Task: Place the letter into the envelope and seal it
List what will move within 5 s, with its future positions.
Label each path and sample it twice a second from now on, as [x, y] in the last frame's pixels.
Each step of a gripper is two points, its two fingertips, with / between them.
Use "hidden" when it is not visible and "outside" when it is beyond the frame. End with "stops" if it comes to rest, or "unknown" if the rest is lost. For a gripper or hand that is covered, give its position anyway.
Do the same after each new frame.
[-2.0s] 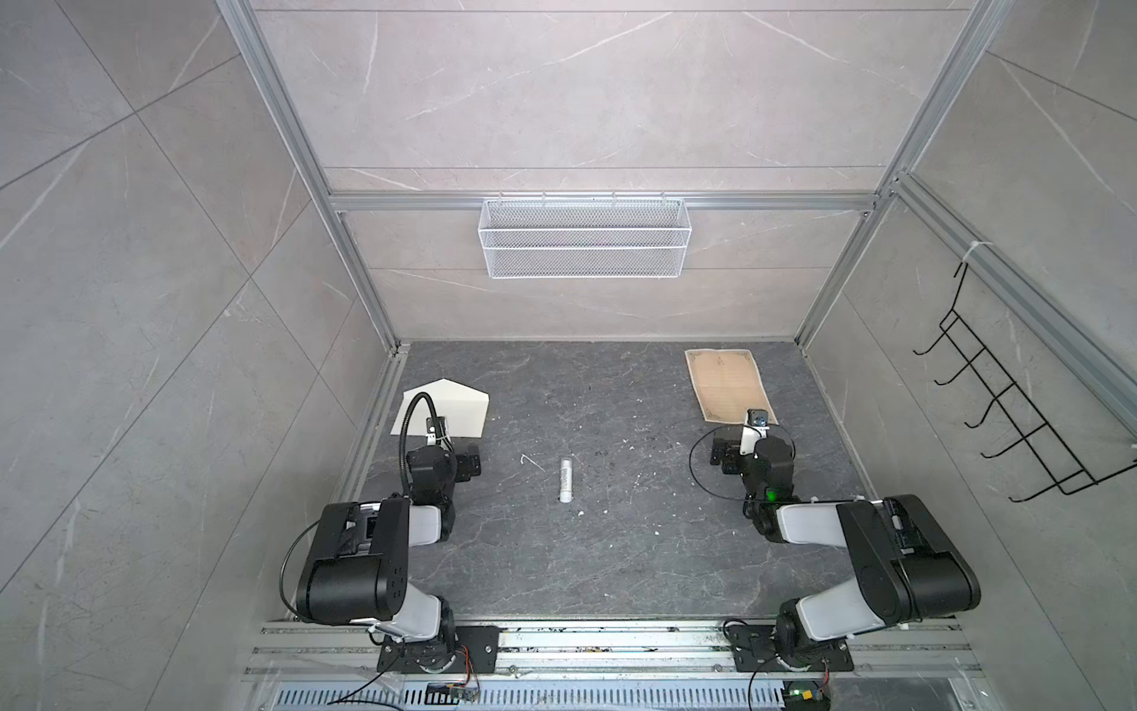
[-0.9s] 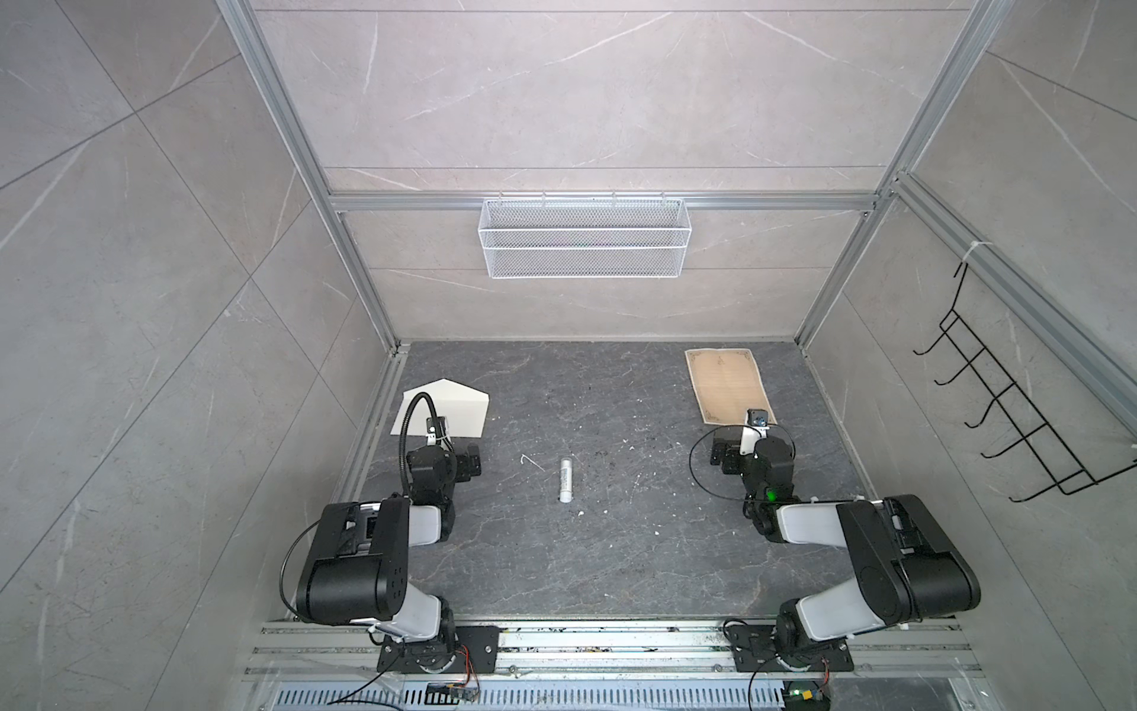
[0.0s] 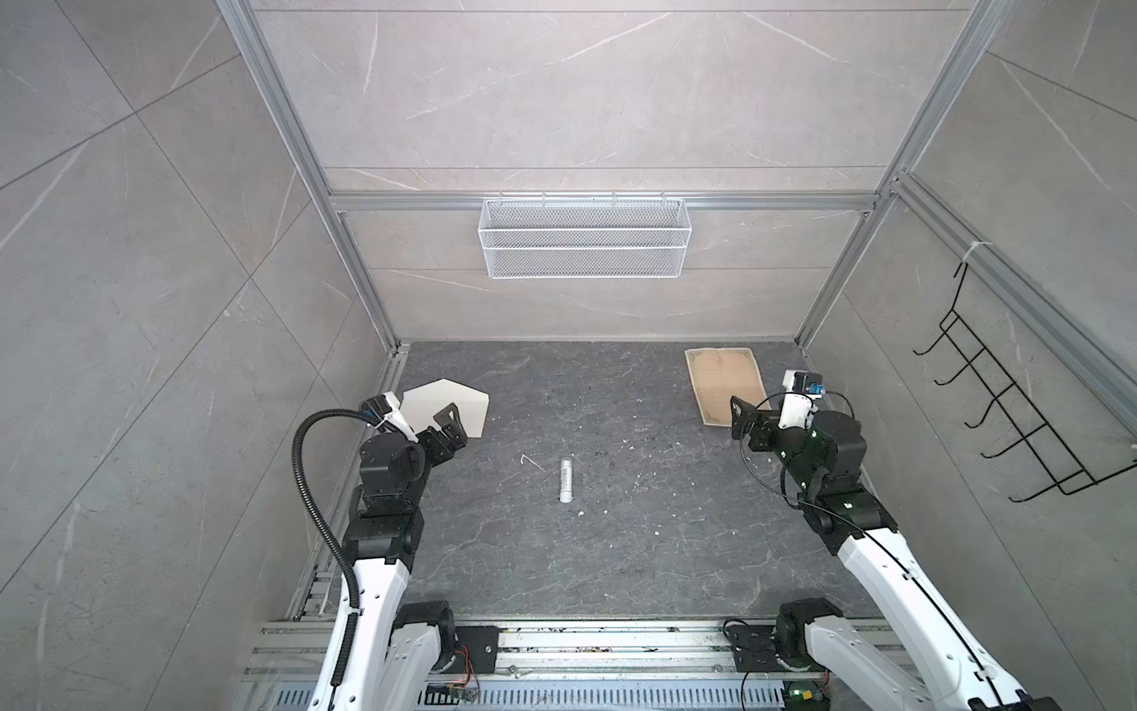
robot's left gripper: [412, 428]/[454, 407] [464, 445]/[496, 426] [480, 451]/[516, 446] [472, 454]/[511, 451] stops
robot's right gripper: [733, 399]/[778, 400] [719, 412]/[760, 419] [717, 412]/[743, 435] [725, 411]/[735, 443] [717, 408]/[717, 440] [712, 404]/[710, 437] [708, 402]/[706, 433] [709, 396]/[706, 425] [710, 398]/[707, 420] [712, 406]/[711, 412] [712, 408]/[712, 408]

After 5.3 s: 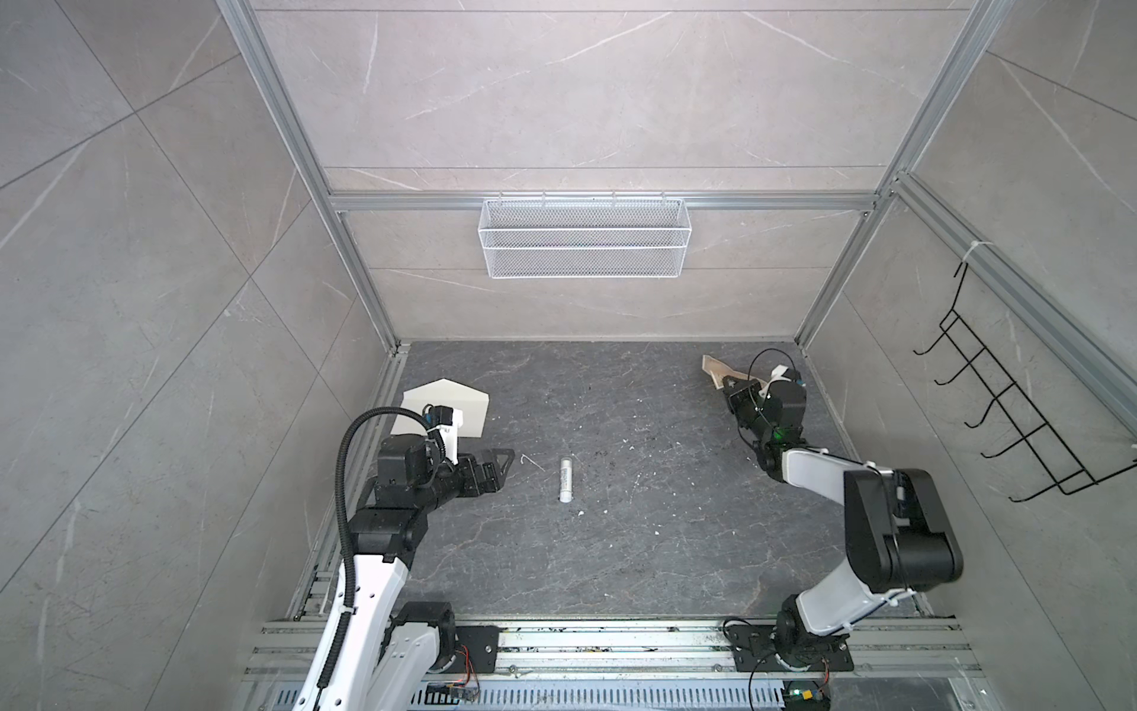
tan and cream letter sheet: [737, 377] [720, 382] [698, 395] [696, 397] [684, 399] [652, 405] [604, 453] [611, 468] [616, 469] [620, 455] [621, 448]
robot's left gripper: [473, 457]/[512, 454] [479, 455]/[516, 456] [485, 448]/[520, 455] [523, 457]/[557, 471] [543, 458]/[576, 480] [546, 456]/[577, 493] [556, 441]/[584, 484] [557, 434]/[582, 472] [574, 458]/[591, 493] [583, 464]/[596, 487] [586, 459]/[587, 460]
robot's right gripper: [725, 379]/[725, 379] [687, 375]/[688, 375] [665, 426]/[666, 425] [669, 434]/[669, 433] [663, 453]/[664, 452] [671, 465]/[672, 463] [674, 483]/[674, 482] [679, 476]/[679, 475] [679, 445]/[680, 444] [683, 436]/[684, 435] [686, 436]/[687, 435]

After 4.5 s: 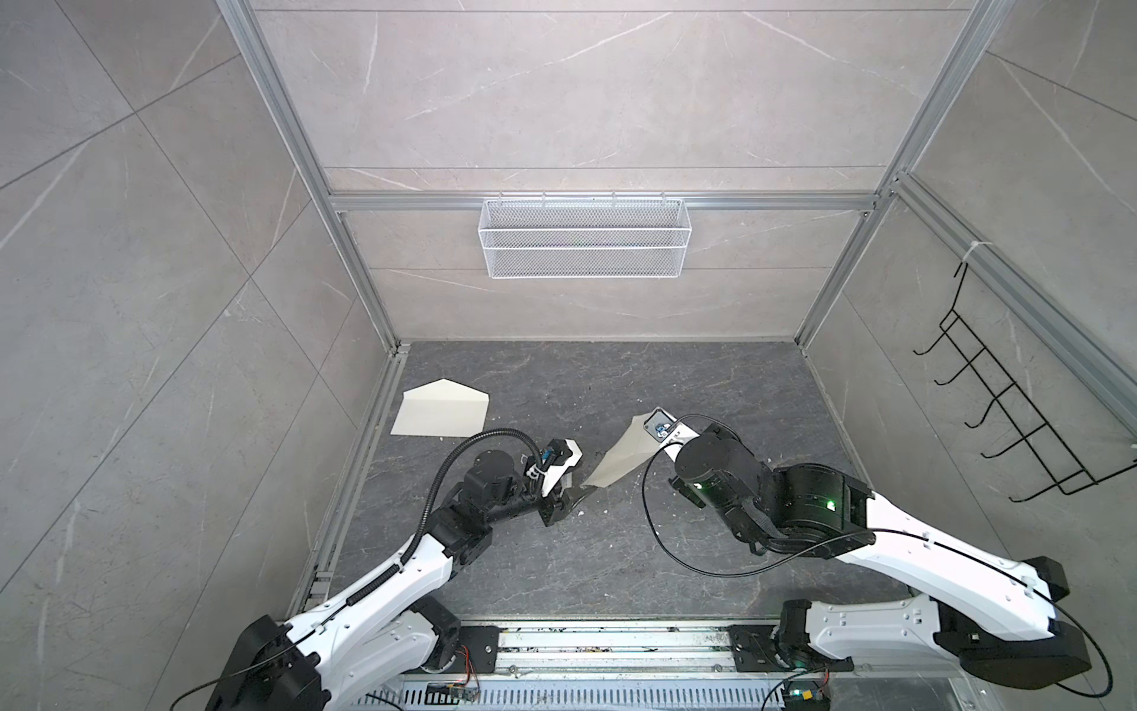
tan and cream letter sheet: [620, 455] [621, 448] [620, 449] [620, 457] [621, 469] [609, 501] [606, 523] [605, 514] [608, 501] [606, 491] [604, 486]
robot's left gripper: [583, 464]/[596, 487] [586, 459]/[587, 460] [583, 461]/[594, 475] [592, 466]/[593, 467] [575, 457]/[576, 458] [582, 487]/[583, 489] [586, 502]/[586, 504] [586, 503]/[587, 505] [582, 498]/[584, 514] [578, 478]/[586, 528] [581, 471]/[590, 509]
robot's right gripper: [683, 436]/[684, 435] [686, 436]/[687, 435] [688, 435]/[689, 434] [684, 440]/[684, 440] [670, 515]/[695, 459] [625, 520]/[640, 463] [619, 506]/[630, 458] [616, 504]/[618, 489] [622, 486]/[622, 485] stops

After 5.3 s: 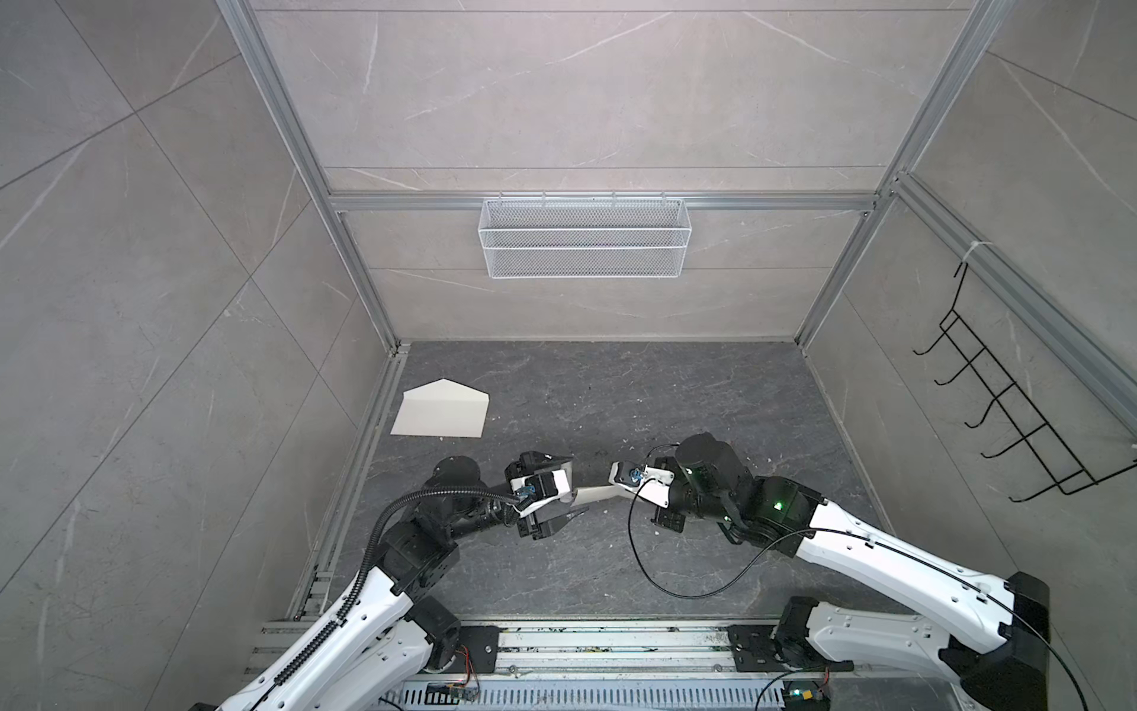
robot's left gripper: [573, 460]/[586, 507] [584, 475]/[590, 508] [588, 492]/[588, 495] [588, 493]/[589, 495] [589, 493]/[589, 495] [586, 489]/[587, 491] [581, 484]/[581, 485] [580, 484]/[580, 485] [565, 456]/[581, 490] [575, 457]/[592, 500] [590, 465]/[601, 507]
robot's right gripper: [628, 488]/[628, 487] [627, 490]/[627, 489] [626, 491]/[626, 490] [616, 500]/[620, 476] [601, 497]/[603, 487] [608, 485]/[611, 476] [627, 478]/[630, 472] [635, 476]/[635, 475] [648, 463]/[648, 462] [634, 479]/[634, 478] [625, 489]/[625, 488]

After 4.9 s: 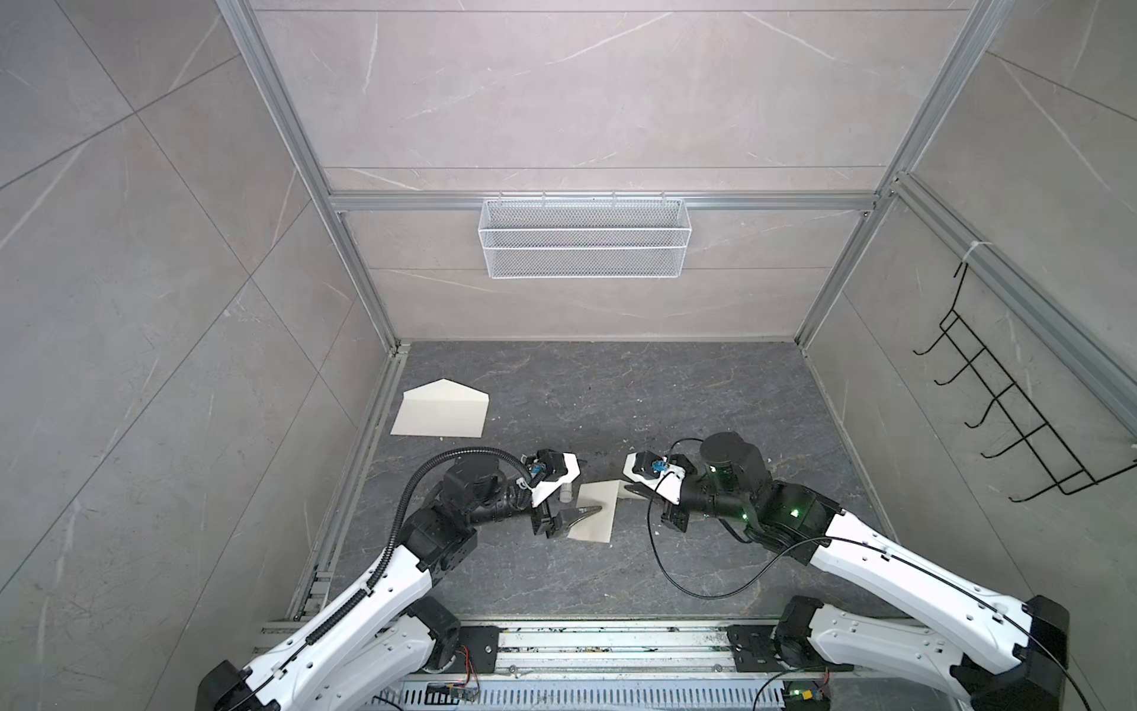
tan and cream letter sheet: [599, 508] [597, 519] [609, 510] [611, 507] [604, 507] [601, 507] [602, 507] [609, 506] [619, 504] [630, 502] [635, 499]
robot's left gripper: [587, 465]/[599, 508] [599, 471]/[606, 501] [605, 486]/[607, 494] [606, 493]/[606, 494] [605, 494]/[605, 495] [605, 494]/[605, 495] [605, 494]/[605, 496] [608, 493]/[608, 494] [610, 490]/[610, 493] [605, 496]/[605, 499] [597, 504]/[597, 507]

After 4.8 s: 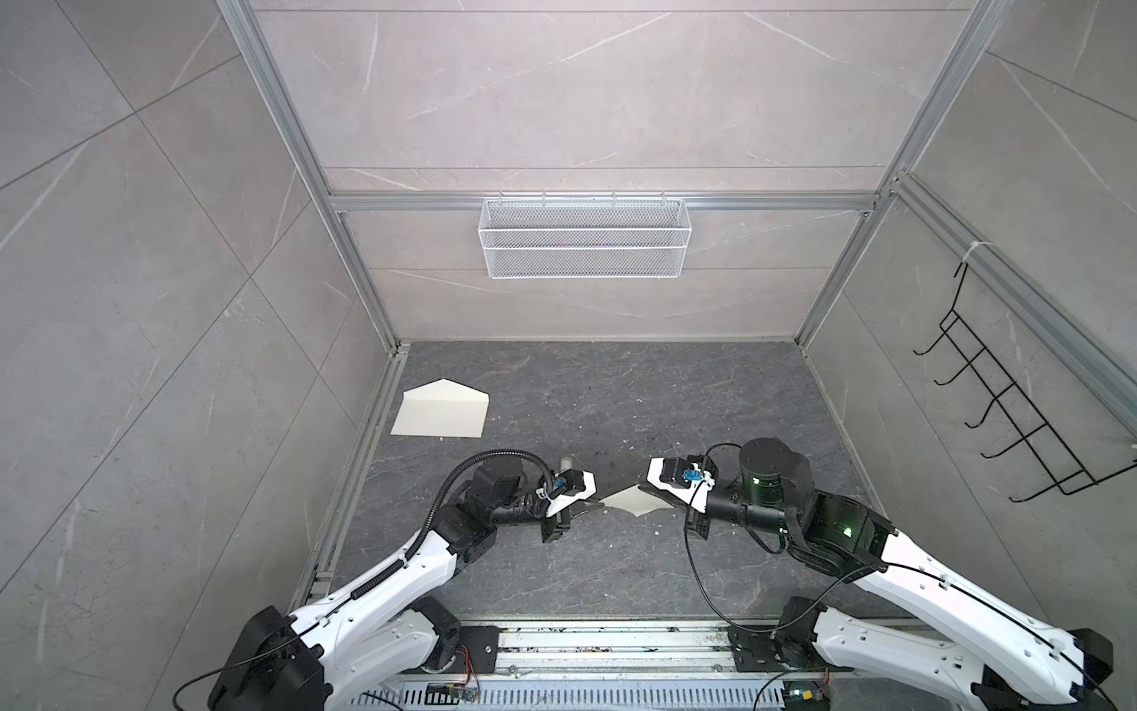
tan and cream letter sheet: [636, 499] [632, 498] [621, 506] [614, 510] [614, 495] [612, 474] [604, 457] [603, 449] [605, 449] [619, 444] [634, 446]
robot's left gripper: [600, 501]/[601, 504] [585, 504]/[587, 509] [591, 478]/[596, 506] [602, 491]/[605, 512] [605, 496]/[605, 497] [593, 459]/[594, 460] [579, 445]/[579, 446] [585, 442]/[585, 443] [586, 441]/[586, 442] [544, 398]/[570, 412] [457, 387]/[498, 370]
robot's right gripper: [640, 486]/[640, 485] [642, 482]/[643, 481] [622, 493]/[622, 492] [614, 494]/[615, 492] [612, 495]/[615, 481] [630, 486]/[655, 441] [636, 454]/[644, 426] [626, 451]/[626, 429] [616, 443]/[616, 441] [627, 438]/[628, 437] [642, 442]/[643, 442]

